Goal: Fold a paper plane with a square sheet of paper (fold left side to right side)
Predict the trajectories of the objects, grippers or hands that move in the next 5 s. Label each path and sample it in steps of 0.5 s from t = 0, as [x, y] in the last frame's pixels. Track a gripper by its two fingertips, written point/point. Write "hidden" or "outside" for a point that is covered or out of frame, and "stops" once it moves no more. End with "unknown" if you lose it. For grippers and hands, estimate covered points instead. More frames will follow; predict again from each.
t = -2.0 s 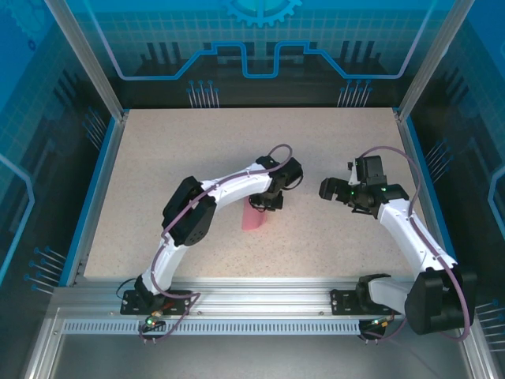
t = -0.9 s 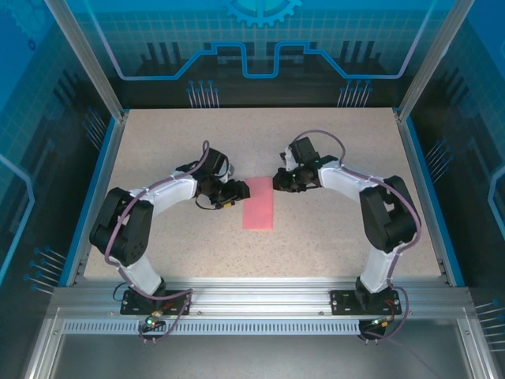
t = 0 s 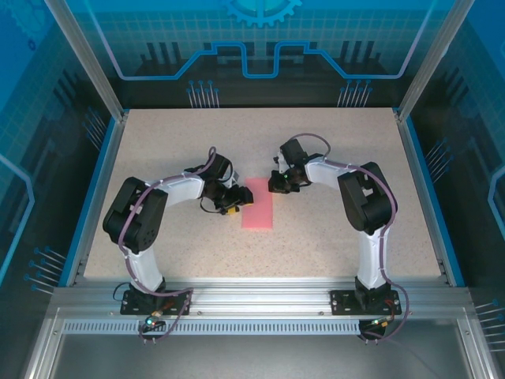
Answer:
robot's left gripper: [238, 210]/[251, 204] [241, 212]/[252, 207] [246, 210]/[249, 209] [247, 210]/[247, 210] [249, 211]/[249, 211] [250, 211]/[250, 211] [249, 212]/[250, 211] [238, 197]/[243, 194] [258, 194]/[260, 193] [261, 199]/[262, 198] [261, 199]/[262, 199]
robot's right gripper: [271, 190]/[272, 190] [270, 190]/[272, 191] [270, 190]/[272, 190] [274, 189]/[285, 189] [258, 233]/[272, 221] [247, 233]/[258, 219] [251, 222]/[252, 222] [253, 223]/[253, 223] [253, 224]/[253, 224] [254, 222]/[254, 222] [263, 217]/[263, 217]

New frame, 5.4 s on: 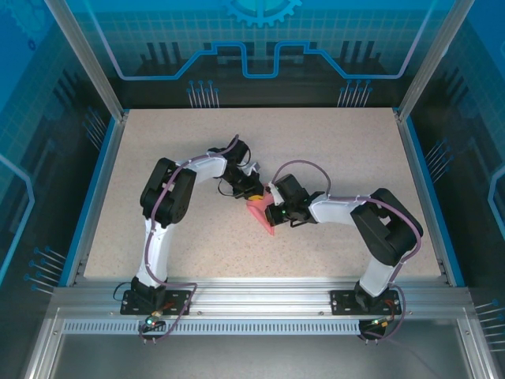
robot's left gripper: [261, 199]/[263, 199] [262, 199]/[263, 199] [262, 199]/[263, 199] [262, 199]/[263, 199] [262, 199]/[263, 199] [262, 199]/[263, 199] [262, 199]/[263, 199] [262, 199]/[263, 199] [262, 199]/[263, 199] [260, 198]/[264, 197] [247, 185]/[250, 184]

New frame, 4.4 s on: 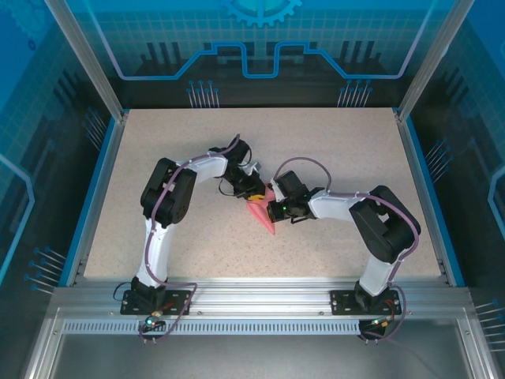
robot's left gripper: [261, 199]/[264, 198] [249, 186]/[254, 184] [256, 206]/[258, 205] [258, 212]/[260, 212] [256, 213]/[258, 213] stops
robot's right gripper: [271, 213]/[271, 213] [271, 213]/[271, 213] [271, 213]/[271, 213] [271, 213]/[271, 213] [271, 213]/[271, 213] [271, 213]/[271, 213] [269, 212]/[275, 211] [265, 218]/[265, 218] [263, 223]/[263, 223] [267, 226]/[267, 226] [269, 228]/[269, 228]

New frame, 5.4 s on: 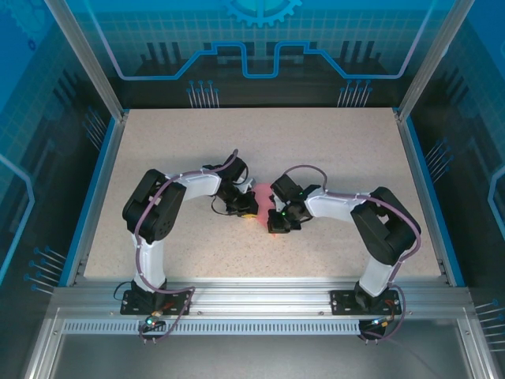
robot's left gripper: [254, 216]/[255, 216] [254, 217]/[256, 216] [254, 217]/[256, 216] [254, 217]/[256, 216] [252, 216]/[254, 216] [258, 220]/[260, 219] [258, 222]/[260, 222] [257, 221]/[259, 220] [250, 215]/[252, 215] [241, 206]/[242, 206] [231, 205]/[239, 203]
robot's right gripper: [272, 232]/[272, 232] [275, 236]/[275, 236] [277, 233]/[277, 233] [266, 227]/[266, 227] [268, 229]/[268, 229] [268, 229]/[268, 229] [268, 229]/[268, 229] [268, 229]/[268, 229] [268, 229]/[268, 229] [269, 229]/[269, 229] [268, 220]/[279, 220]

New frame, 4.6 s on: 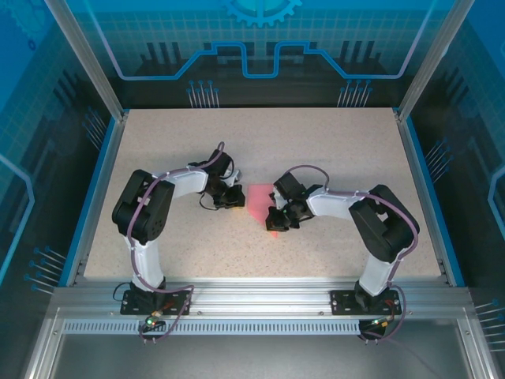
robot's left gripper: [241, 206]/[242, 206] [230, 206]/[240, 203] [238, 215]/[247, 209] [244, 215]/[253, 209] [256, 209]/[262, 205] [259, 204]/[262, 202] [259, 202]/[262, 201] [257, 203]/[261, 201] [244, 190]/[252, 184] [248, 204]/[253, 201] [255, 210]/[261, 207]
robot's right gripper: [269, 229]/[269, 229] [269, 214]/[282, 212] [271, 214]/[280, 211] [278, 213]/[278, 212] [276, 212]/[285, 210] [270, 225]/[280, 220] [268, 226]/[276, 223] [271, 226]/[274, 225] [269, 226]/[269, 226] stops

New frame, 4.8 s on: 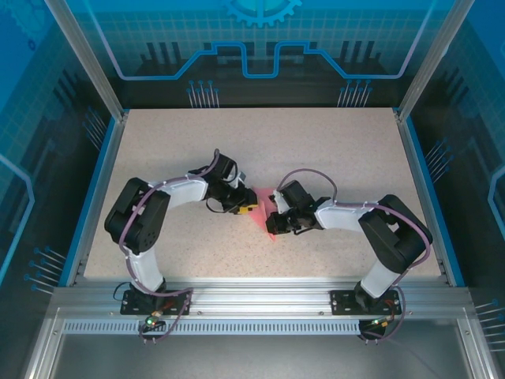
robot's right gripper: [268, 228]/[268, 228] [266, 227]/[267, 227] [267, 227]/[268, 227] [268, 217]/[274, 218] [268, 210]/[273, 212] [266, 211]/[269, 213] [268, 213]/[268, 213] [272, 212]/[272, 212] [270, 208]/[274, 210] [267, 212]/[271, 214] [267, 214]/[268, 215]

